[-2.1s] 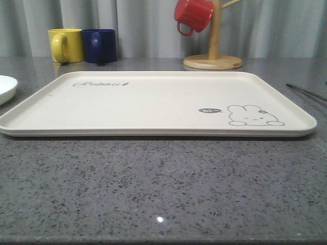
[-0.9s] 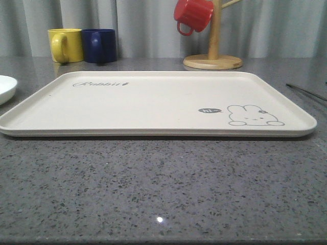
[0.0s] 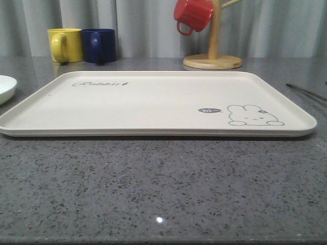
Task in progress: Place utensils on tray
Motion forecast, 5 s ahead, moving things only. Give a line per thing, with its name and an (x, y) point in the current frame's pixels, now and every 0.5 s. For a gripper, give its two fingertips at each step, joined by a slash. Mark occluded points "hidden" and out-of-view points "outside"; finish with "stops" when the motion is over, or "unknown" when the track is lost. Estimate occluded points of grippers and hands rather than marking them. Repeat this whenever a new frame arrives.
white plate: (7, 89) (7, 89) (11, 75) (14, 60) (35, 14) (88, 60) (95, 92) (90, 100) stops
left gripper: outside outside outside outside outside (44, 57)/(37, 62) (56, 76)/(43, 81) outside outside outside outside

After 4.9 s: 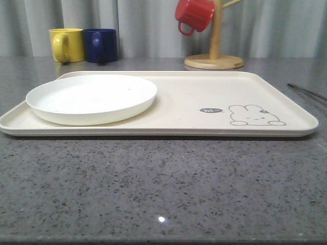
metal fork: (309, 92) (309, 92) (309, 92) (309, 92) (299, 80) (272, 46) (209, 73) (191, 102) (191, 106) stops
right gripper: outside outside outside (312, 97)/(326, 97) (301, 90)/(309, 91) (262, 50)/(271, 50) (198, 75)/(207, 75) (185, 104)/(192, 102) (177, 102)/(204, 105) (239, 72)/(263, 74) (310, 42)/(326, 42)

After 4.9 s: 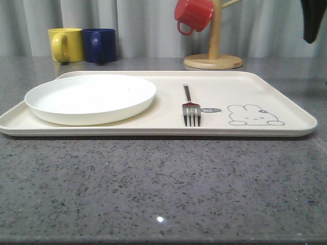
pair of metal chopsticks: hidden hidden hidden hidden (298, 36) (240, 86) (234, 101) (236, 105) stops
right gripper: (310, 42)/(326, 42) outside outside outside (302, 46)/(314, 46) (238, 97)/(250, 98) (220, 108)/(247, 109) (251, 77)/(284, 75) (302, 54)/(326, 50) outside outside

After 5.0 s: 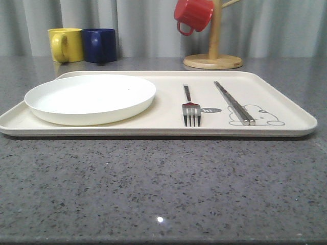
right gripper: outside outside outside (251, 95)/(260, 95) (247, 97)/(271, 99) (276, 45)/(282, 46) outside outside outside outside outside

